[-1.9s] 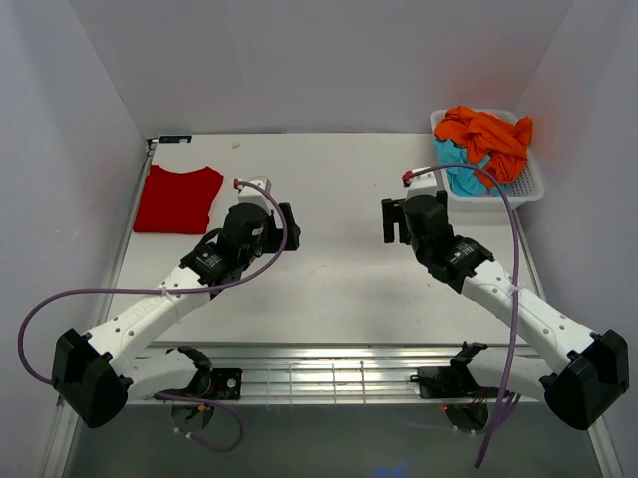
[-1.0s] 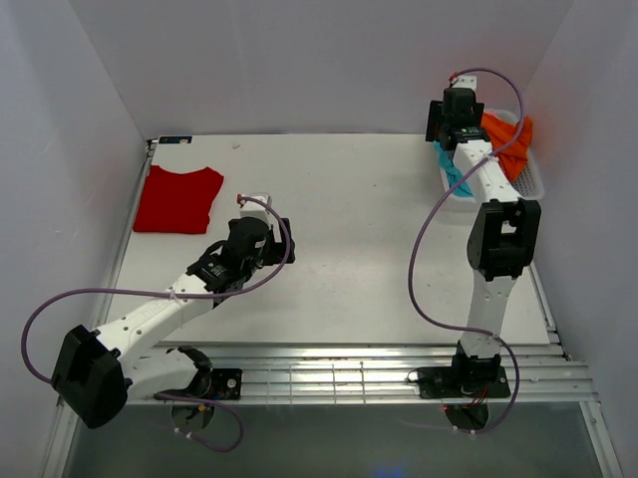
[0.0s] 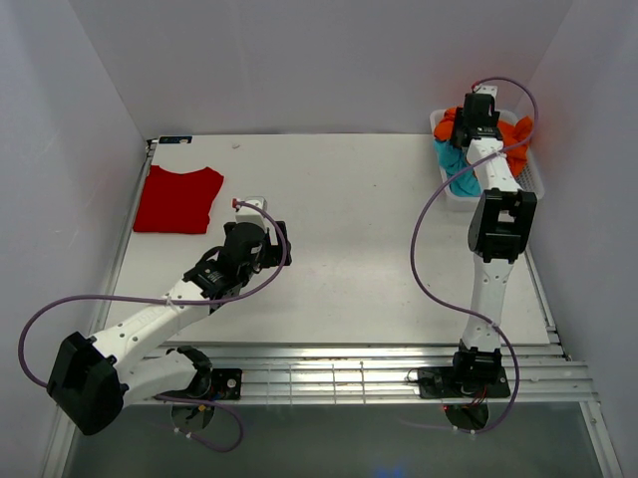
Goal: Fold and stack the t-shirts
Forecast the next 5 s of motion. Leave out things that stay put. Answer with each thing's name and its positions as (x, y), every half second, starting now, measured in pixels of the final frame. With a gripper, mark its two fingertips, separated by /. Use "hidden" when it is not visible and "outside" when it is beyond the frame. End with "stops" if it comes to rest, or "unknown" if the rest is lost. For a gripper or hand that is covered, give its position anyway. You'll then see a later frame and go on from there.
orange t-shirt: (487, 142) (486, 140) (425, 120) (352, 169) (368, 253) (377, 262) (377, 262) (377, 262) (377, 262) (374, 264) (363, 269)
robot's left gripper: (257, 244)/(289, 245) (257, 247)/(289, 247) (258, 252)/(289, 252) (256, 250)/(287, 249) (253, 248)/(284, 244) (278, 258)/(305, 256) (300, 283)/(323, 283) (284, 289)/(310, 286) (272, 283)/(299, 278) (267, 281)/(295, 275) (267, 282)/(294, 275)
robot's right gripper: (464, 140)/(484, 143) (474, 135)/(476, 135) (439, 89)/(442, 89) (365, 109)/(367, 108) (405, 224)/(407, 224) (381, 209)/(414, 204) (352, 220)/(370, 215) (340, 241)/(356, 234) (330, 264)/(344, 254) (323, 276)/(336, 266) (320, 280)/(327, 273)

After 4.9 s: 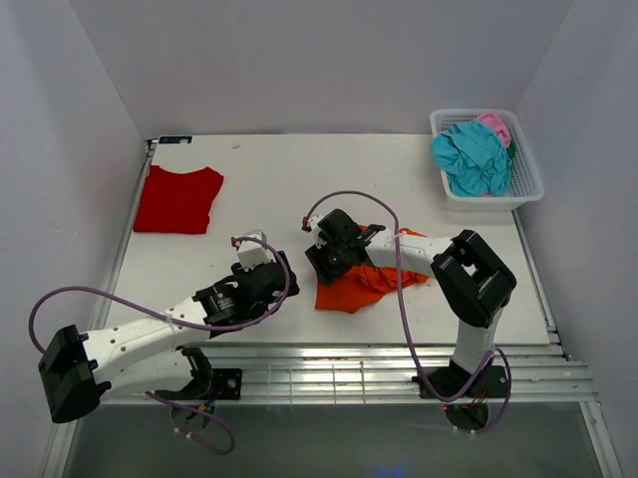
orange t-shirt: (368, 268) (345, 274) (294, 215) (314, 209) (350, 249) (355, 268) (355, 268) (355, 268) (355, 268) (354, 268) (335, 255)
robot's left gripper: (267, 282)/(294, 276) (261, 280)/(288, 273) (254, 280)/(281, 272) (253, 280)/(280, 272) (257, 245)/(286, 238) (296, 203)/(322, 204) (297, 206)/(320, 207) (297, 225)/(318, 225) (308, 229)/(328, 230) (319, 232)/(319, 232) (302, 203)/(302, 203)
robot's right gripper: (319, 281)/(331, 271) (302, 266)/(303, 265) (277, 176)/(278, 176) (345, 114)/(346, 114) (401, 201)/(401, 200) (417, 227)/(418, 227) (415, 235)/(416, 235) (413, 238)/(413, 238) (411, 241)/(412, 241) stops

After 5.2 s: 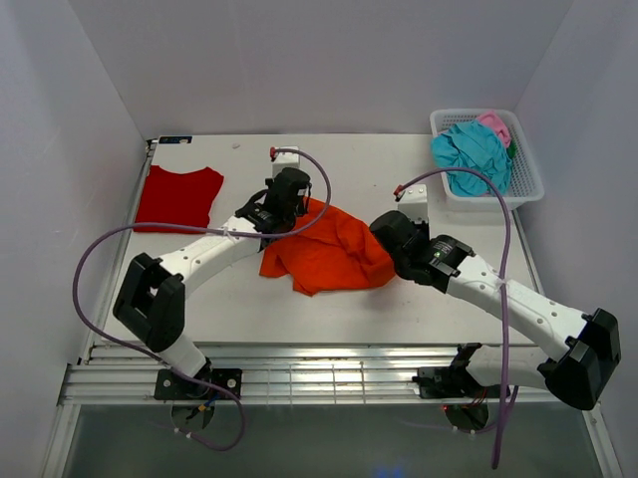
orange t-shirt: (326, 249) (346, 235) (366, 221) (372, 235) (357, 279) (352, 272) stops
robot's left gripper: (292, 197)/(292, 197) (237, 163)/(237, 163) (226, 186)/(226, 186) (213, 200)/(213, 200) (265, 216)/(265, 216) (234, 215)/(263, 204) (255, 220)/(263, 217) (252, 250)/(264, 247) (250, 257)/(260, 253) stops
robot's right gripper: (412, 238)/(412, 238) (452, 168)/(453, 168) (476, 161)/(477, 161) (556, 150)/(557, 151) (434, 169)/(435, 169) (398, 174)/(415, 173) (395, 170)/(410, 168) (386, 192)/(400, 190) (380, 201)/(393, 199) (370, 199)/(383, 196) (365, 210)/(378, 208)

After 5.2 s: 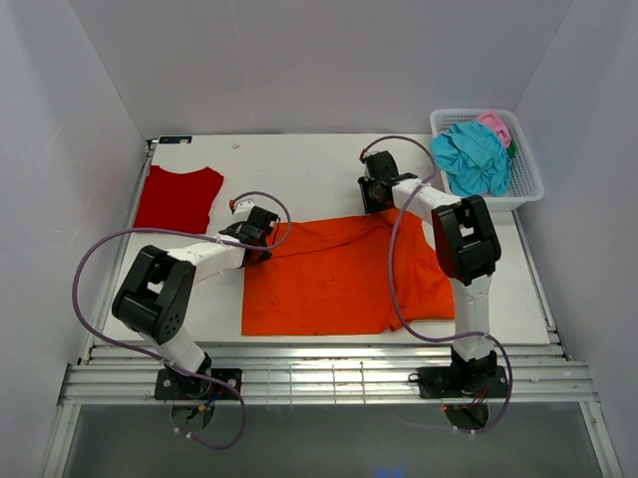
orange t-shirt: (351, 274) (351, 271) (351, 267) (350, 267) (350, 268) (350, 268) (350, 268) (350, 268) (349, 268) (349, 258) (376, 230)
robot's left gripper: (251, 257)/(259, 255) (254, 251)/(256, 251) (252, 239)/(257, 238) (250, 243)/(259, 240) (252, 250)/(260, 248) (251, 250)/(258, 248) (250, 250)/(258, 248) (254, 249)/(254, 249) (253, 222)/(253, 222) (220, 202)/(220, 202) (208, 170)/(208, 170)
robot's right gripper: (368, 210)/(376, 208) (376, 206)/(377, 205) (402, 166)/(402, 166) (408, 171)/(409, 171) (409, 172)/(409, 172) (409, 176)/(410, 176) (410, 176)/(411, 176) (413, 175)/(413, 175) (428, 170)/(429, 170) (473, 157)/(473, 157) (534, 128)/(535, 128)

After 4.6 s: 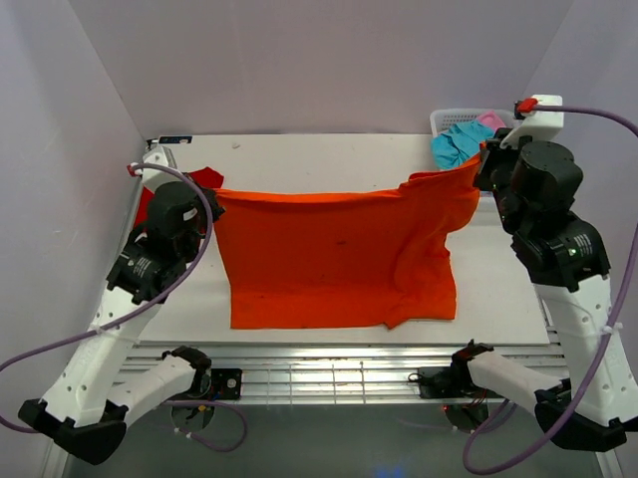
orange t-shirt: (350, 251) (386, 222) (359, 234) (368, 156) (383, 141) (415, 239) (371, 271) (350, 262) (343, 248) (338, 238) (338, 238)
robot's left gripper: (212, 191)/(212, 191) (198, 155)/(198, 155) (250, 133)/(250, 133) (262, 66)/(262, 66) (198, 90)/(198, 90) (189, 154)/(189, 154) (264, 200)/(264, 200) (253, 208)/(253, 208) (239, 182)/(239, 182) (234, 176)/(246, 173) (220, 171)/(241, 162)
robot's right gripper: (486, 149)/(487, 149) (559, 115)/(560, 115) (449, 86)/(450, 86) (465, 17)/(466, 17) (565, 33)/(566, 33) outside (435, 114)/(435, 113) (392, 137)/(393, 137) (394, 130)/(395, 130) (387, 144)/(405, 140) (397, 129)/(416, 126)

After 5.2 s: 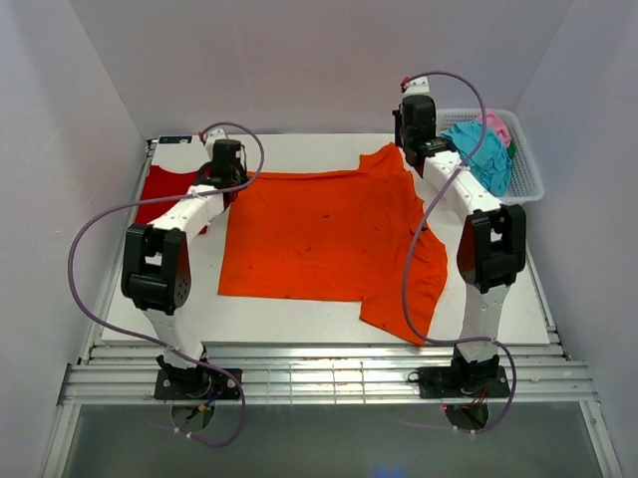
robot's left gripper: (240, 181)/(240, 181) (262, 223)/(262, 223) (259, 230)/(259, 230) (255, 239)/(255, 239) (251, 213)/(251, 213) (259, 209)/(259, 209) (258, 198)/(258, 198) (251, 196)/(251, 196) (248, 190)/(248, 190) (246, 186)/(246, 186) (234, 183)/(253, 176)
robot's right gripper: (406, 132)/(407, 132) (399, 187)/(400, 187) (412, 192)/(413, 192) (414, 190)/(414, 190) (412, 167)/(416, 167) (412, 176)/(414, 176) (419, 182)/(421, 182) (418, 191)/(420, 191) (412, 204)/(414, 204) (401, 206)/(405, 206) (386, 146)/(398, 145)

